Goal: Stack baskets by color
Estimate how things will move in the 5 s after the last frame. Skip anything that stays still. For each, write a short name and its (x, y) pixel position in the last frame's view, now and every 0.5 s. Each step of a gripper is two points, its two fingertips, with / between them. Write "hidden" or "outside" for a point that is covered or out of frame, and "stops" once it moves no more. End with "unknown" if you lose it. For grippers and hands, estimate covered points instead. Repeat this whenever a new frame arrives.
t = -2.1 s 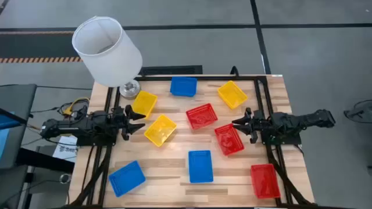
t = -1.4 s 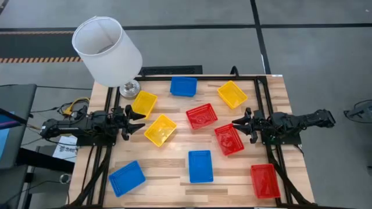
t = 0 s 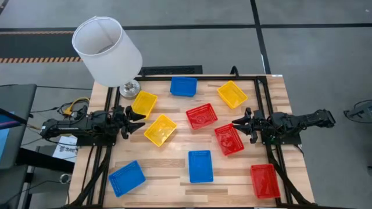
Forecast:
robot's left gripper: (146, 117)/(145, 124) (146, 119)/(145, 122) (145, 114)/(144, 115) (140, 105)/(137, 105) (135, 93)/(131, 93) (145, 95)/(146, 95) (146, 102)/(151, 104) (147, 106)/(151, 108) (127, 94)/(132, 95) (123, 97)/(128, 97) (133, 101)/(138, 101)
robot's right gripper: (232, 126)/(232, 122) (232, 126)/(232, 122) (232, 126)/(232, 121) (246, 103)/(244, 100) (273, 82)/(272, 76) (246, 91)/(250, 87) (246, 106)/(254, 101) (238, 111)/(246, 106) (235, 96)/(243, 91) (248, 97)/(254, 93) (241, 107)/(245, 104)

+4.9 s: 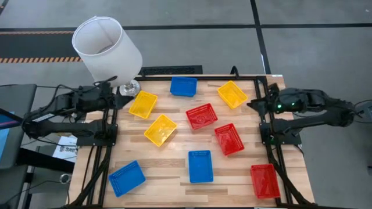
yellow plastic basket: (233, 95) (233, 95) (233, 95) (233, 95) (233, 95) (233, 95) (232, 93) (211, 85) (187, 93) (168, 115) (159, 124)
robot's left gripper: (131, 97)/(135, 98) (137, 108)/(141, 110) (137, 109)/(141, 111) (135, 112)/(140, 114) (134, 112)/(139, 114) (134, 112)/(139, 114) (133, 112)/(138, 115) (132, 112)/(138, 115) stops
robot's right gripper: (245, 105)/(249, 102) (234, 117)/(240, 112) (234, 119)/(242, 114) (232, 109)/(239, 104) (228, 99)/(235, 94) (225, 103)/(231, 97) (227, 104)/(228, 103) (216, 91)/(216, 91) (179, 111)/(179, 111) (170, 125)/(170, 125) (169, 131)/(169, 131)

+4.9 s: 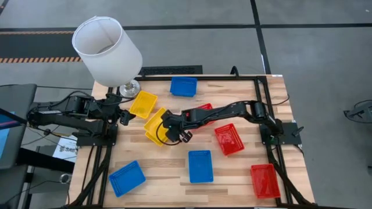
yellow plastic basket: (159, 124) (159, 126) (160, 129) (160, 129) (160, 129) (160, 129) (160, 129) (163, 129) (171, 127) (179, 121) (181, 116)
yellow plastic basket: (160, 130) (160, 130) (160, 130) (160, 130) (160, 130) (160, 130) (160, 130) (163, 130) (171, 128) (179, 122) (181, 117)
robot's left gripper: (130, 113)/(136, 116) (130, 113)/(136, 116) (130, 112)/(136, 115) (130, 111)/(136, 114) (133, 112)/(140, 115) (141, 115)/(147, 119) (137, 112)/(144, 115) stops
robot's right gripper: (169, 129)/(169, 129) (170, 131)/(169, 130) (173, 131)/(169, 127) (159, 116)/(155, 108) (169, 106)/(167, 98) (186, 107)/(187, 100) (172, 119)/(176, 111) (170, 121)/(173, 114) (176, 121)/(177, 118) (181, 108)/(181, 107) (175, 100)/(177, 92)

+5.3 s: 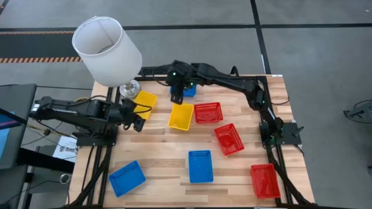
yellow plastic basket: (143, 105) (143, 105) (143, 105) (142, 105) (139, 106) (149, 118) (159, 130) (159, 130) (159, 130) (157, 129) (160, 125)
robot's left gripper: (139, 116)/(145, 120) (132, 113)/(137, 116) (135, 114)/(140, 121) (138, 112)/(144, 118) (144, 116)/(150, 121) (156, 130)/(161, 135) (147, 127)/(152, 132) (136, 112)/(141, 115) (133, 107)/(137, 110) stops
robot's right gripper: (170, 94)/(173, 85) (171, 103)/(172, 94) (181, 99)/(183, 90) (185, 101)/(187, 91) (187, 102)/(189, 92) (188, 103)/(189, 93) (183, 110)/(182, 99) (169, 134)/(164, 125) (171, 147)/(165, 140) (167, 144)/(163, 139) (162, 140)/(161, 140)

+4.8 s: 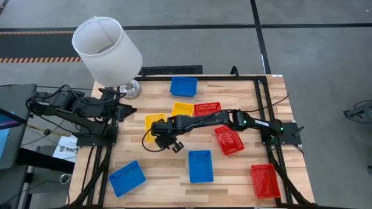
yellow plastic basket: (156, 128) (166, 120) (175, 112) (182, 107) (181, 109) (181, 113) (182, 114) (182, 117) stops
robot's left gripper: (132, 107)/(137, 109) (131, 106)/(135, 108) (130, 101)/(135, 103) stops
robot's right gripper: (165, 142)/(163, 139) (158, 127)/(158, 126) (182, 109)/(182, 108) (186, 120)/(186, 119) (184, 123)/(185, 122) (186, 127)/(186, 126) (187, 126)/(187, 125) (187, 131)/(187, 129) (186, 132)/(186, 129) (188, 132)/(189, 123) (194, 133)/(195, 126)

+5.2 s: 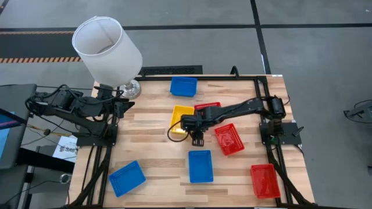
yellow plastic basket: (182, 120) (180, 118) (180, 118) (179, 118) (168, 117) stops
yellow plastic basket: (182, 121) (180, 118) (180, 118) (179, 118) (168, 118) stops
yellow plastic basket: (182, 120) (180, 117) (180, 117) (179, 117) (168, 116) stops
red plastic basket: (229, 139) (229, 139) (229, 139) (229, 139) (229, 139) (229, 139) (229, 139) (229, 139) (231, 138) (228, 127) (226, 116)
robot's right gripper: (193, 135)/(194, 128) (182, 126)/(183, 120) (191, 121)/(192, 116) (189, 124)/(189, 119) (182, 122)/(183, 117) (205, 112)/(206, 107) (229, 133)/(232, 127) (224, 145)/(228, 139) (220, 148)/(224, 141) (224, 144)/(225, 143) (226, 118)/(226, 118)

